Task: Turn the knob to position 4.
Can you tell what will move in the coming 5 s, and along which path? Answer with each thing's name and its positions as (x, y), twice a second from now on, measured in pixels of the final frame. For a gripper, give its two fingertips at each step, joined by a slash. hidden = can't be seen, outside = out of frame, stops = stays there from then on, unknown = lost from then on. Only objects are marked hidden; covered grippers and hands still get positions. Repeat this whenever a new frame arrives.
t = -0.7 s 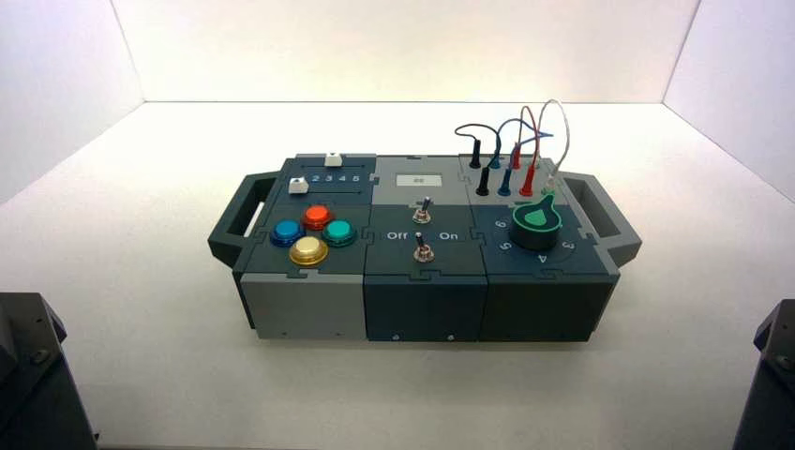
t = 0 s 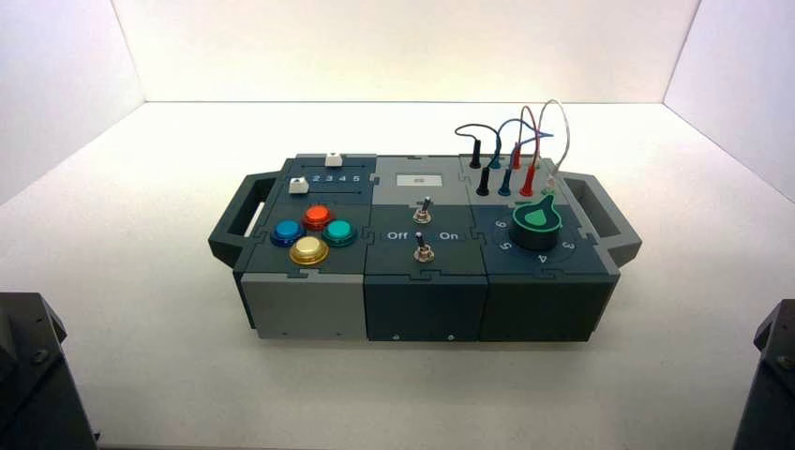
grey control box with handles: (425, 244) (425, 244) (425, 244) (425, 244) (425, 244) (425, 244) (425, 244) (425, 233) (424, 218) stops
green pointer knob: (537, 225) (537, 225) (537, 225) (537, 225) (537, 225) (537, 225) (537, 225) (532, 214) (526, 198) stops
left gripper: outside outside (212, 55)/(218, 53) (237, 127)/(244, 124) (245, 169)/(251, 167) (255, 192)/(261, 189) (260, 200)/(266, 197) (269, 192)/(275, 190) (279, 180)/(285, 178) (281, 157)/(287, 155) (281, 131)/(286, 129)
right gripper: outside outside (636, 36)/(642, 38) (616, 98)/(622, 101) (601, 155)/(607, 158) (588, 180)/(594, 183) (576, 192)/(583, 194) (568, 189)/(575, 190) (562, 179)/(569, 180) (552, 164)/(559, 166) (543, 149)/(549, 151)

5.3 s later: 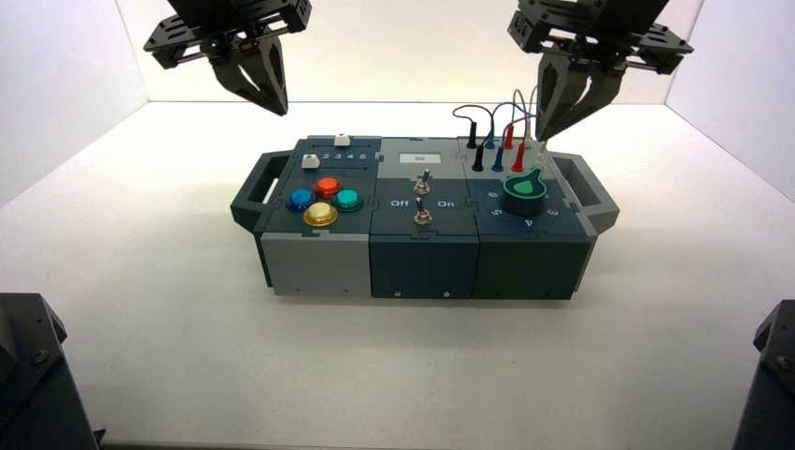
left gripper: (281, 116)/(286, 113) (280, 118)/(286, 115) (280, 118)/(286, 116) (280, 118)/(286, 116) (280, 119)/(286, 116) (280, 119)/(286, 117) (280, 121)/(286, 118) (280, 121)/(286, 118) (280, 121)/(286, 118) (281, 117)/(287, 114) (286, 101)/(292, 98)
right gripper: (537, 139)/(543, 142) (529, 163)/(536, 165) (519, 167)/(525, 168) (518, 176)/(525, 177) (531, 184)/(539, 185) (548, 191)/(555, 193) (551, 191)/(558, 193) (549, 196)/(555, 198) (542, 205)/(550, 206) (548, 193)/(555, 194) (562, 143)/(569, 144)

